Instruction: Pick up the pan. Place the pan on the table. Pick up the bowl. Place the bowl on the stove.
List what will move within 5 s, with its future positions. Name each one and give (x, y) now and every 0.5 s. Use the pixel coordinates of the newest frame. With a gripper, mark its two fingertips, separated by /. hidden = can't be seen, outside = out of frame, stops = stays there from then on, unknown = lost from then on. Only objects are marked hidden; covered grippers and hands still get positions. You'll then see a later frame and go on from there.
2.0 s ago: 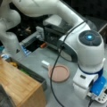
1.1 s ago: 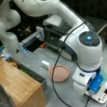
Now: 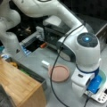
gripper: (86, 88)/(91, 81) (84, 91)/(92, 79) (84, 91)/(92, 78) (83, 88)/(92, 76) (82, 85)/(90, 73) (78, 80)/(87, 68) (68, 72)/(78, 61) (59, 66)/(68, 56) (53, 63)/(62, 54) (49, 61)/(57, 53) (44, 61)/(53, 53)

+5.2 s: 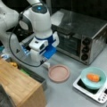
gripper: (43, 62)/(52, 54) (42, 65)/(50, 57) (43, 68)/(51, 60) (44, 70)/(52, 62) (43, 70)/(51, 62) (43, 68)/(50, 61) (43, 70)/(50, 62) (43, 71)/(50, 63) (43, 71)/(50, 64) (44, 71)/(50, 64) (49, 68)/(51, 66)

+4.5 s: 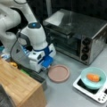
pink pan with white handle: (58, 72) (60, 72) (61, 71) (61, 71) (61, 70) (61, 69) (60, 67) (59, 65) (60, 64) (61, 61) (62, 59)
gripper: (44, 71)/(50, 64) (49, 68)/(51, 66) (51, 67)/(52, 65) (51, 67)/(53, 65) (51, 67)/(53, 65) (50, 66)/(52, 64) (49, 65)/(51, 64) (47, 63)/(49, 61) (48, 61)/(50, 59) (48, 57)/(50, 55) (49, 55)/(51, 53)

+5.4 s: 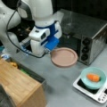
pink pan with white handle: (63, 57) (62, 54) (63, 54) (64, 54) (66, 54) (67, 55) (67, 55) (67, 55) (68, 56) (69, 57) (70, 61)
gripper: (49, 52)/(51, 50) (48, 50)/(50, 48) (49, 50)/(51, 48) (51, 50)/(53, 48) (52, 49)/(55, 47) (52, 50)/(54, 48) (52, 50)/(54, 48) (52, 50)/(54, 48) (52, 50)/(55, 48) (54, 53)/(56, 50) (54, 56)/(57, 54)

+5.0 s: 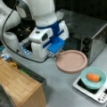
pink pan with white handle: (70, 61) (71, 66) (73, 73) (74, 79) (74, 83) (75, 86) (78, 91) (81, 94) (82, 99) (84, 104) (85, 105)
gripper: (54, 56)/(57, 54) (56, 61)/(59, 59) (56, 67)/(59, 65) (58, 72)/(61, 70) (58, 75)/(61, 73) (59, 78)/(61, 75) (61, 82)/(64, 79) (63, 85)/(66, 83) (65, 92)/(67, 90) (67, 97)/(70, 94) (69, 101)/(71, 98)

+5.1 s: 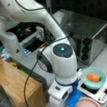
pink pan with white handle: (86, 105) (87, 105) (87, 105) (87, 105) hidden hidden hidden (69, 105) stops
gripper: (69, 102)/(71, 99) (70, 105)/(73, 102) outside/(74, 105) outside/(74, 105) outside/(75, 104) outside/(76, 98) (63, 101)/(74, 90) (61, 98)/(71, 87) (59, 91)/(69, 80) (61, 83)/(72, 73) (62, 67)/(73, 58)

